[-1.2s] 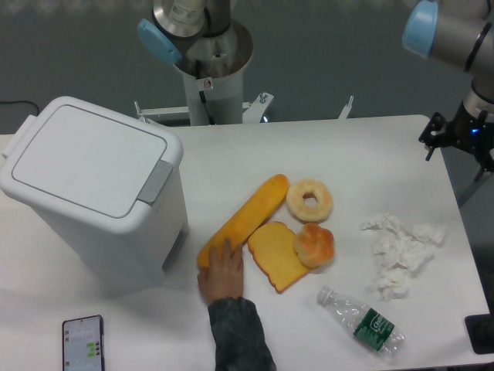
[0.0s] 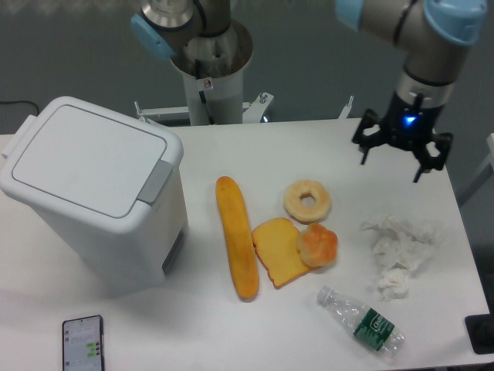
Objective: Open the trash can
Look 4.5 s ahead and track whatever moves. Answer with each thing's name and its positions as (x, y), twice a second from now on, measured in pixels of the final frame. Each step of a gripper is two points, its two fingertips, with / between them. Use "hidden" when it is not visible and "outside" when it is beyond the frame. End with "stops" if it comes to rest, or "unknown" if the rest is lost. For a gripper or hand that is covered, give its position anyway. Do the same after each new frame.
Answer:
white trash can lid: (89, 160) (89, 160) (89, 160) (89, 160) (89, 160) (89, 160) (61, 128) (37, 110) (32, 107) (32, 107)
gripper: (414, 182)/(367, 166) (345, 191)/(297, 178) (256, 196)/(256, 196) (191, 186)/(191, 186) (160, 180)/(160, 180) (159, 179)/(159, 179) (162, 186)/(162, 186) (170, 186)/(163, 184) (260, 185)/(203, 175) (343, 202)/(292, 187)

